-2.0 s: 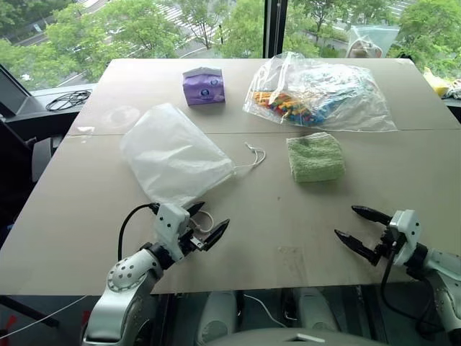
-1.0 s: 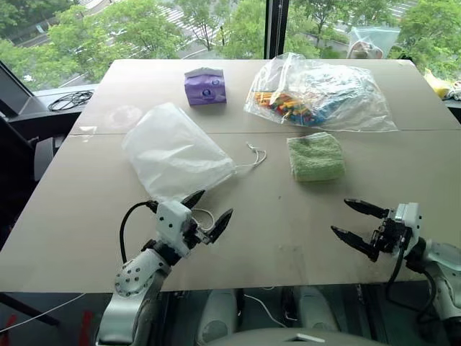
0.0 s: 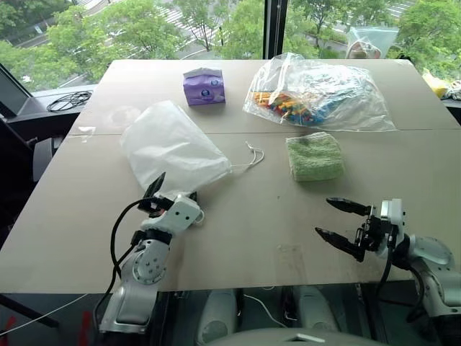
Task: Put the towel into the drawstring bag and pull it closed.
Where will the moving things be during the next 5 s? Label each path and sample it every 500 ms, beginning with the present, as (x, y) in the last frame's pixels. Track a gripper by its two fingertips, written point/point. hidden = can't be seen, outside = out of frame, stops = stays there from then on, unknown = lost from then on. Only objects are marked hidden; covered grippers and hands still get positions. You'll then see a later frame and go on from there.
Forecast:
white mesh drawstring bag: (171, 151) (171, 149) (165, 142) (166, 139) (169, 137) (170, 136) (168, 134) (164, 129) (161, 125) (163, 119) (164, 117)
left gripper: (165, 172)/(196, 192) (162, 169)/(194, 189) (170, 169)/(175, 175) (166, 161)/(180, 173) (165, 159)/(190, 177) (162, 160)/(194, 180) (151, 151)/(184, 168) (142, 139)/(173, 154) (147, 140)/(163, 148) (151, 135)/(156, 138) (150, 120)/(155, 123)
right gripper: (315, 228)/(326, 199) (313, 227)/(325, 198) (313, 226)/(325, 198) (313, 224)/(325, 197) (313, 223)/(326, 196) (313, 221)/(326, 195) (313, 221)/(327, 195) (313, 220)/(327, 195) (313, 218)/(328, 193) (313, 216)/(328, 190) (309, 188)/(327, 168)

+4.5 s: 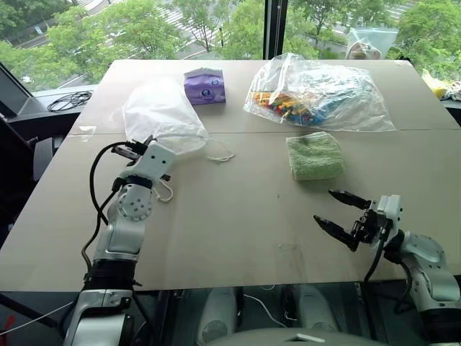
white mesh drawstring bag: (163, 119) (164, 117) (165, 116) (163, 116) (162, 118) (175, 121) (198, 120) (213, 116) (216, 112) (211, 123) (233, 113)
folded green towel: (316, 157) (315, 157) (314, 156) (317, 153) (313, 155) (282, 155) (247, 150) (234, 150) (232, 133) (226, 139) (243, 126)
left gripper: (151, 135)/(156, 138) (150, 120)/(155, 123) (149, 106)/(154, 108) (150, 107)/(154, 109) (156, 113)/(160, 115) (176, 117)/(179, 119) (193, 108)/(196, 110) (203, 101)/(206, 104) (220, 112)/(223, 115) (230, 111)/(233, 114) (243, 121)/(246, 124)
right gripper: (313, 216)/(328, 190) (309, 188)/(327, 168) (305, 161)/(325, 146) (309, 154)/(318, 145) (306, 158)/(310, 151) (276, 160)/(280, 153) (248, 155)/(252, 149) (236, 156)/(240, 149) (229, 135)/(233, 130) (217, 144)/(221, 139) (243, 126)/(246, 121)

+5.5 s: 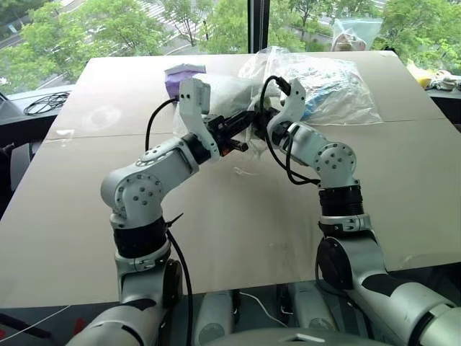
white mesh drawstring bag: (221, 108) (234, 119) (230, 121) (229, 122) (231, 124) (225, 128) (219, 133) (217, 133) (216, 130) (234, 133) (236, 133)
folded green towel: (233, 110) (236, 123) (233, 126) (231, 127) (230, 128) (227, 130) (223, 136) (222, 136) (222, 138) (230, 143) (235, 145)
left gripper: (253, 111)/(256, 114) (232, 92)/(234, 95) (232, 91)/(234, 94) (230, 92)/(232, 94) (224, 96)/(226, 99) (218, 105)/(220, 107) (207, 112)/(208, 114) (207, 114)/(209, 116) (211, 122)/(212, 125) (202, 120)/(212, 123) (210, 171)/(222, 181)
right gripper: (239, 119)/(243, 110) (261, 105)/(262, 102) (264, 127)/(268, 121) (277, 136)/(280, 131) (293, 126)/(300, 122) (282, 158)/(297, 143) (258, 163)/(269, 146) (267, 139)/(269, 137) (302, 118)/(305, 116) (314, 106)/(317, 105) (304, 110)/(307, 108)

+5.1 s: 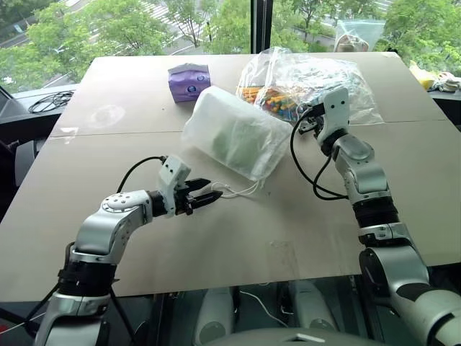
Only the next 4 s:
white mesh drawstring bag: (236, 133) (238, 133) (237, 133) (236, 134) (235, 135) (237, 123) (238, 111) (235, 130) (232, 150)
folded green towel: (236, 145) (238, 144) (238, 145) (237, 145) (234, 145) (236, 130) (239, 115) (236, 136) (233, 156)
left gripper: (211, 181)/(223, 192) (216, 175)/(229, 188) (217, 175)/(227, 184) (217, 175)/(223, 179) (197, 171)/(200, 172) (132, 140)/(135, 140) (79, 110)/(87, 110) (110, 130)/(129, 132) (141, 149)/(171, 154)
right gripper: (302, 111)/(305, 109) (303, 113)/(306, 111) (301, 117)/(304, 115) (298, 123)/(301, 121) (296, 125)/(299, 123) (320, 110)/(323, 109) (349, 96)/(354, 94) (332, 120)/(342, 111) (316, 143)/(331, 129)

